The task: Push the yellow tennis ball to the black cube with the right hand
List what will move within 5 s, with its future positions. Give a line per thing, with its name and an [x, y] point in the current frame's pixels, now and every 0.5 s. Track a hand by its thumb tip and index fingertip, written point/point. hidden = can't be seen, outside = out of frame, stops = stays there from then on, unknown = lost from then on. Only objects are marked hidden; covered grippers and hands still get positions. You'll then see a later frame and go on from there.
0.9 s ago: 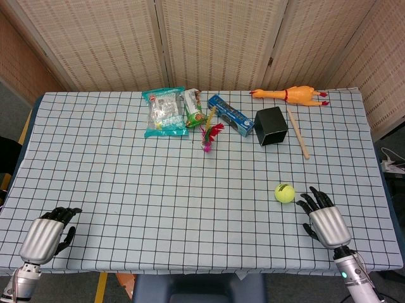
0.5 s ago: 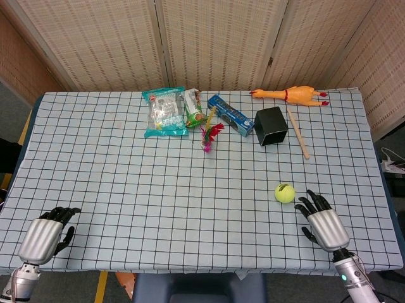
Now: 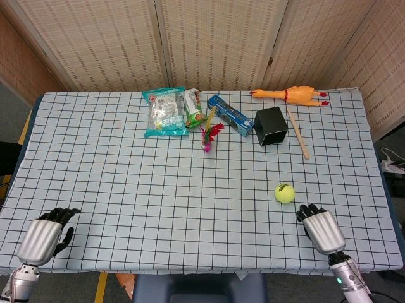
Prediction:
yellow tennis ball: [285, 193] [285, 193] [285, 193] [284, 189] [283, 180] [281, 170] [279, 160] [274, 154] [274, 149] [276, 145] [279, 143]
right robot hand: [304, 225]/[299, 218] [301, 222]/[297, 216] [293, 217]/[290, 211] [287, 209]/[285, 203] [285, 199]/[283, 193] [283, 188]/[281, 183] [278, 176]/[275, 172] [274, 169]/[272, 165] [271, 164]/[270, 160] [271, 159]/[270, 155] [275, 155]/[274, 150]

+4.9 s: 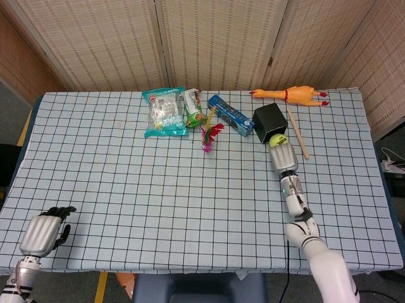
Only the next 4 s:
yellow tennis ball: [278, 143] [280, 144] [281, 144] [276, 139] [271, 135] hidden hidden hidden hidden
right robot hand: [272, 155]/[271, 150] [287, 154]/[285, 150] [290, 154]/[288, 150] [280, 156]/[278, 147] [275, 158]/[270, 145] [271, 159]/[265, 142] [270, 164]/[260, 140] [271, 171]/[261, 148] [278, 193]/[268, 166]

